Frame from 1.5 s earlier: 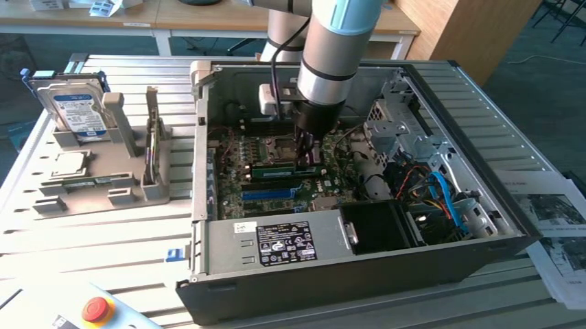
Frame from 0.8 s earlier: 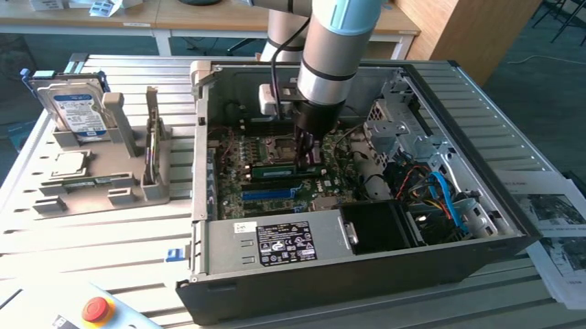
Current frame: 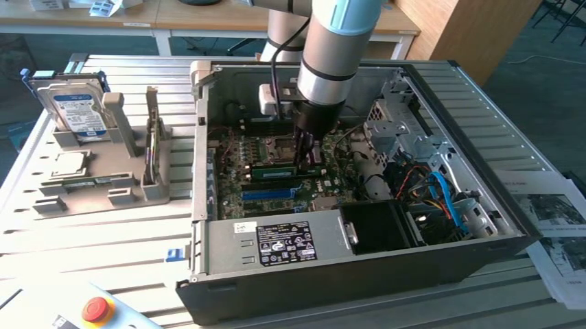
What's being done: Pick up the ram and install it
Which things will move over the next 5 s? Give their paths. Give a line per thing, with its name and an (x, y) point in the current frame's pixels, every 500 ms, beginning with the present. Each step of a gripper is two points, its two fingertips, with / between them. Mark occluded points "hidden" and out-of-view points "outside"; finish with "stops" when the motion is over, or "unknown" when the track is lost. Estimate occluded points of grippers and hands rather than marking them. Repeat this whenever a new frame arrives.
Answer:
gripper: (299, 164)/(301, 173) (299, 164)/(301, 172) (299, 161)/(301, 170) (300, 157)/(302, 166) (301, 152)/(303, 161) (302, 147)/(304, 156) (303, 143)/(305, 152) (304, 139)/(306, 148) (305, 134)/(307, 143) (305, 130)/(308, 139) (306, 128)/(308, 137)

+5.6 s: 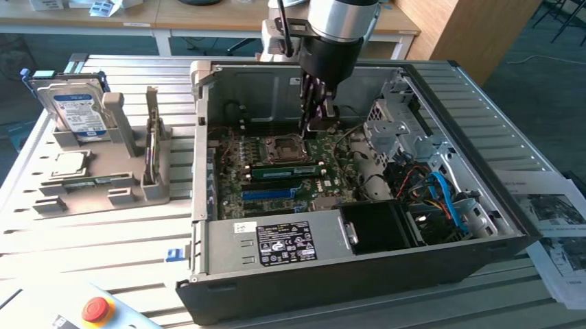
gripper: (306, 128)/(308, 137) (306, 128)/(308, 137) (307, 131)/(307, 134) (307, 133)/(307, 133) (307, 133)/(307, 133) (307, 133)/(307, 133) (307, 133)/(307, 133) (313, 132)/(313, 132) (322, 132)/(322, 132) (327, 132)/(328, 132) (331, 132)/(332, 132)

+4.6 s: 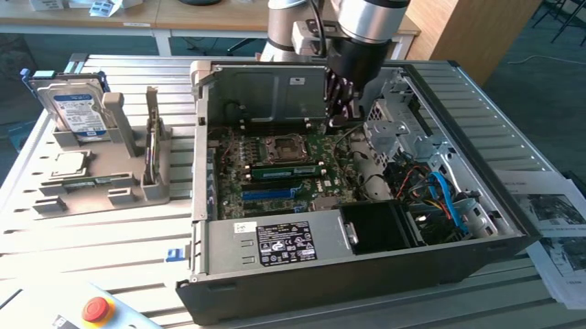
gripper: (328, 132)/(329, 132) (332, 132)/(332, 132) (331, 132)/(331, 132) (331, 136)/(331, 136) (330, 140)/(330, 140) (329, 144)/(329, 144) (328, 147)/(328, 148) (327, 151)/(327, 151) (327, 154)/(327, 154) stops

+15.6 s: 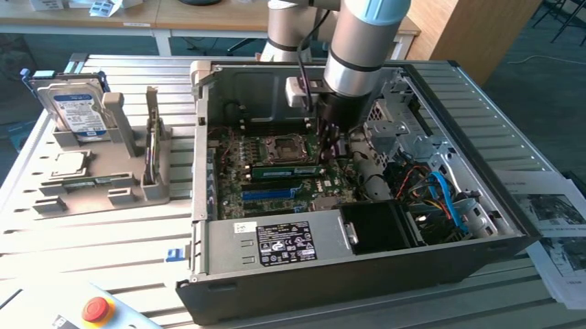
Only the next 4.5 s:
gripper: (322, 162)/(322, 162) (323, 160)/(323, 160) (323, 157)/(323, 157) (323, 154)/(323, 154) (323, 153)/(323, 153) (323, 153)/(323, 153) (323, 153)/(323, 153) (318, 153)/(318, 153) (312, 154)/(312, 154) (304, 154)/(304, 154)

